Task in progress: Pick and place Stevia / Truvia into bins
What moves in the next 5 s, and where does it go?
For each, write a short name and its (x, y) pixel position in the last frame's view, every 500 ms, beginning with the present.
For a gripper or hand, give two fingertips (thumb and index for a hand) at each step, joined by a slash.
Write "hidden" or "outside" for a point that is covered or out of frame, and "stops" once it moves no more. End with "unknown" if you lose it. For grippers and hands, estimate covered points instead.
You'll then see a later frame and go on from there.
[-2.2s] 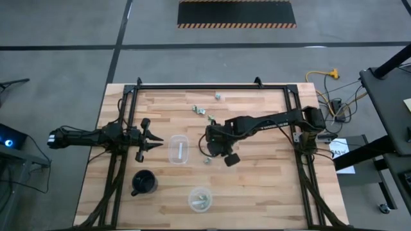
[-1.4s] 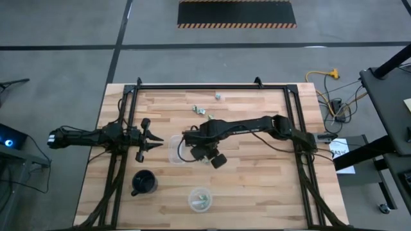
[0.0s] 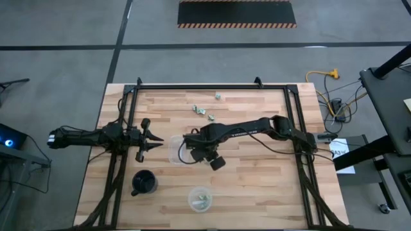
green and white sweetener packet: (207, 160) hidden hidden hidden hidden hidden hidden hidden hidden (199, 201) (199, 201)
robot's right gripper: (208, 158)/(206, 155) (210, 163)/(208, 159) (210, 162)/(209, 161) (208, 162)/(208, 162) (203, 169)/(203, 169) (196, 186)/(196, 186) (197, 198)/(197, 198) (198, 198)/(198, 198) (199, 200)/(197, 197) (201, 187)/(198, 182) (202, 176)/(200, 172)

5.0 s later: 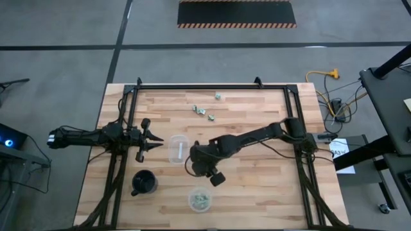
robot's right gripper: (202, 176)/(200, 172) (203, 162)/(202, 159) (202, 152)/(201, 149) (201, 151)/(199, 143) stops

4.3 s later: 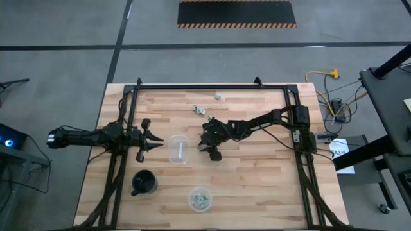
pale sweetener packet: (202, 148) (202, 148) (202, 148) (202, 148) (202, 148) (202, 148) (203, 149) (203, 164) (205, 181) (205, 193) (205, 198)
robot's right gripper: (199, 151)/(198, 146) (198, 152)/(197, 145) (198, 151)/(197, 144) (198, 152)/(197, 145) (200, 151)/(199, 144) (202, 149)/(201, 145) (203, 148)/(203, 148) (199, 163)/(199, 163) (205, 184)/(205, 184) (203, 194)/(203, 194) (204, 199)/(204, 199)

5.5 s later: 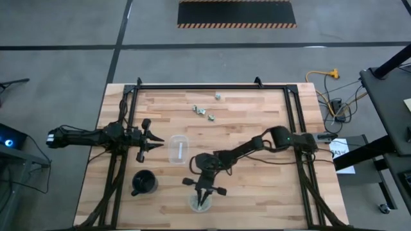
robot's right gripper: (199, 208)/(199, 208) (199, 205)/(199, 205) (198, 202)/(198, 202) (199, 200)/(194, 198) (200, 198)/(194, 195) (201, 199)/(199, 198) (203, 202)/(199, 200) (203, 202)/(193, 198) (199, 201)/(190, 197) (195, 194)/(187, 189) (194, 162)/(192, 155)

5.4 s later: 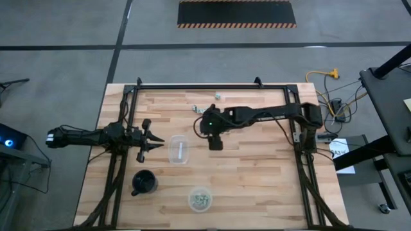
green and white sweetener packet: (218, 96) hidden hidden hidden hidden hidden hidden hidden (193, 127) (184, 139) (179, 143)
passerby's hand: outside outside outside outside outside outside (59, 157)/(62, 163) (97, 72)/(101, 74) (112, 27)/(117, 26) outside outside
robot's right gripper: (205, 137)/(205, 128) (211, 121)/(212, 113) (210, 116)/(212, 109) (214, 98)/(218, 93) (214, 98)/(219, 94) (215, 100)/(220, 96) (216, 100)/(217, 99) (203, 106)/(203, 106) (194, 134)/(194, 134) (182, 142)/(182, 142) (179, 143)/(179, 143)

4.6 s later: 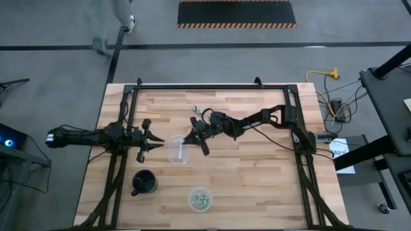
green and white sweetener packet: (182, 142) (178, 143) (177, 145) (177, 147) (177, 146) (180, 155) (181, 157) stops
robot's right gripper: (181, 142)/(181, 142) (178, 144)/(178, 143) (178, 148)/(176, 141) (178, 150)/(176, 140) (178, 147)/(178, 146) (179, 152)/(177, 145) (179, 154)/(176, 143) (181, 154)/(178, 144) (194, 163)/(190, 151) (221, 154)/(216, 141) (235, 152)/(230, 137)

